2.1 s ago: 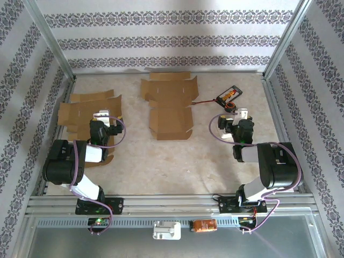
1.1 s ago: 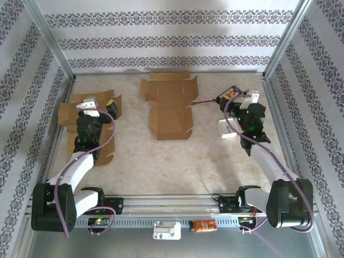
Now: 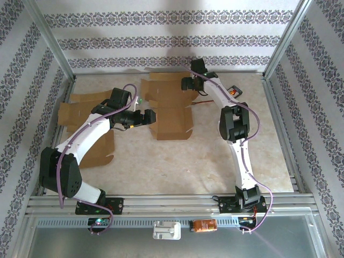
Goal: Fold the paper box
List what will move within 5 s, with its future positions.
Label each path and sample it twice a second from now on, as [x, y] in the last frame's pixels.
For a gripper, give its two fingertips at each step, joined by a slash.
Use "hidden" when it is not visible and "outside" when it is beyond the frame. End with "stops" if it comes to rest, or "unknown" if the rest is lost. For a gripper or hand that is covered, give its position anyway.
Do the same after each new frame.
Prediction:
brown cardboard box: [170, 105] [170, 105] [169, 106] [168, 113] [169, 118] [174, 120] [177, 123] [177, 124] [181, 125] [182, 128] [182, 129]
robot's left gripper: [140, 123]/[155, 120] [133, 121]/[149, 116] [128, 114]/[143, 107] [126, 103]/[139, 99] [133, 116]/[141, 113] [144, 105]/[144, 105] [156, 100]/[156, 100] [155, 99]/[155, 99] [148, 91]/[157, 94] [157, 96]/[162, 91] [165, 107]/[168, 102]
robot's right gripper: [187, 86]/[201, 86] [190, 87]/[197, 87] [194, 88]/[194, 88] [191, 85]/[191, 85] [190, 92]/[190, 92] [188, 88]/[200, 83] [185, 100]/[189, 84] [188, 95]/[188, 93] [187, 93]/[187, 93] [185, 100]/[185, 100] [183, 100]/[183, 100]

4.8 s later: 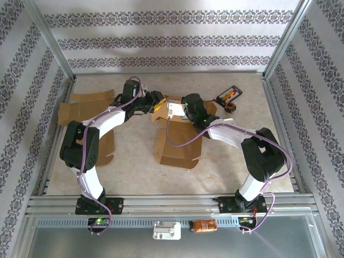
robot's left gripper: [161, 104]/[165, 99] [168, 106]/[171, 101] [156, 107]/[161, 105] [156, 125]/[163, 124] [165, 122]/[168, 121] [172, 123]/[175, 122] [149, 106]/[155, 105] [149, 112]/[155, 112] [151, 109]/[156, 110] [159, 104]/[159, 104] [166, 99]/[166, 99]
robot's right gripper: [183, 100]/[183, 100] [183, 100]/[183, 99] [183, 99]/[183, 99] [183, 99]/[183, 99] [184, 99]/[184, 99] [184, 99]/[184, 99] [184, 100]/[184, 100] [184, 100]/[184, 100] [184, 100]/[184, 100] [184, 99]/[184, 99] [175, 109]/[182, 94]

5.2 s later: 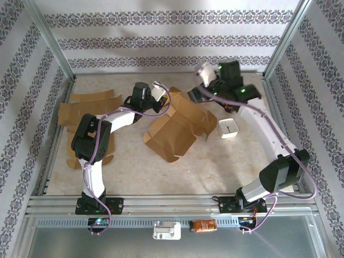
brown cardboard box: [179, 125] [180, 124] [181, 124] [182, 127] [182, 132] [182, 135] [182, 135] [182, 135] [182, 136] [180, 135] [179, 133]
robot's left gripper: [166, 97]/[166, 97] [168, 98]/[168, 98] [170, 96]/[170, 96] [172, 97]/[172, 97] [172, 106]/[172, 106] [169, 119]/[173, 119] [162, 112]/[168, 117] [159, 101]/[163, 108] [171, 108]/[173, 113] [175, 118]/[176, 123] [176, 115]/[177, 118]
robot's right gripper: [188, 92]/[201, 81] [190, 99]/[198, 99] [191, 102]/[198, 103] [192, 102]/[197, 102] [191, 106]/[195, 106] [189, 110]/[194, 109] [190, 112]/[195, 110] [190, 112]/[195, 110] [189, 112]/[194, 110] [187, 112]/[192, 111] [188, 108]/[194, 109]

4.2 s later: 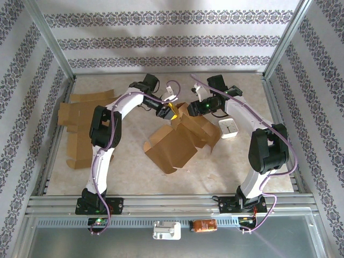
brown cardboard box: [181, 137] [180, 134] [178, 132] [176, 128] [176, 127] [176, 126] [178, 129] [179, 130] stops
robot's left gripper: [175, 112]/[176, 117] [175, 119]/[176, 123] [176, 114]/[177, 118] [178, 109]/[180, 113] [181, 109]/[181, 110] [184, 107]/[184, 107] [179, 109]/[181, 110] [181, 108]/[182, 109] [173, 108]/[173, 109] [164, 113]/[172, 116] [155, 94]/[164, 93]
robot's right gripper: [188, 112]/[193, 110] [187, 112]/[192, 111] [188, 107]/[194, 108] [187, 108]/[192, 110] [187, 107]/[192, 109] [187, 106]/[193, 108] [189, 101]/[197, 104] [189, 104]/[196, 107] [203, 91]/[213, 96] [205, 95]/[215, 102] [202, 103]/[211, 110]

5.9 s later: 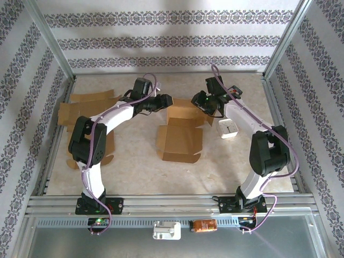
robot's left gripper: [167, 106]/[173, 103] [167, 108]/[173, 105] [168, 108]/[174, 106] [168, 108]/[174, 106] [168, 109]/[174, 106] [168, 108]/[174, 106] [168, 108]/[174, 106] [167, 108]/[173, 106] [151, 93]/[163, 92] [171, 123]/[176, 123] [197, 143]/[198, 143]
robot's right gripper: [194, 103]/[199, 107] [195, 105]/[203, 110] [197, 118]/[208, 124] [194, 114]/[207, 119] [193, 112]/[200, 115] [195, 113]/[203, 118] [207, 113]/[223, 113] [209, 105]/[214, 104] [204, 106]/[204, 106] [212, 106]/[212, 106] [214, 107]/[214, 107]

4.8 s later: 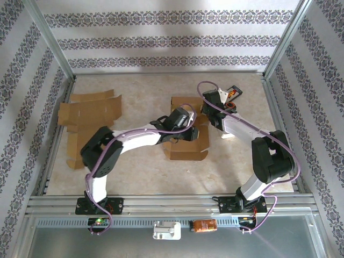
brown cardboard box: [188, 128] [187, 126] [184, 123] [185, 121] [183, 122] [180, 122] [180, 122] [180, 122] [181, 122] [183, 122] [184, 122]
robot's left gripper: [195, 134]/[197, 134] [197, 143]/[197, 143] [194, 138]/[194, 138] [195, 138]/[195, 138] [195, 138]/[195, 138] [187, 136]/[192, 137] [161, 109]/[167, 107] [162, 100]/[170, 95] [169, 98]/[174, 95] [170, 101]/[174, 99] [168, 100]/[173, 98]
robot's right gripper: [213, 106]/[213, 106] [214, 109]/[215, 109] [209, 110]/[210, 111] [210, 105]/[211, 106] [203, 110]/[204, 111] [201, 115]/[202, 116] [201, 115]/[203, 116] [200, 115]/[202, 116] [198, 114]/[200, 115] [191, 110]/[198, 113] [202, 102]/[215, 104]

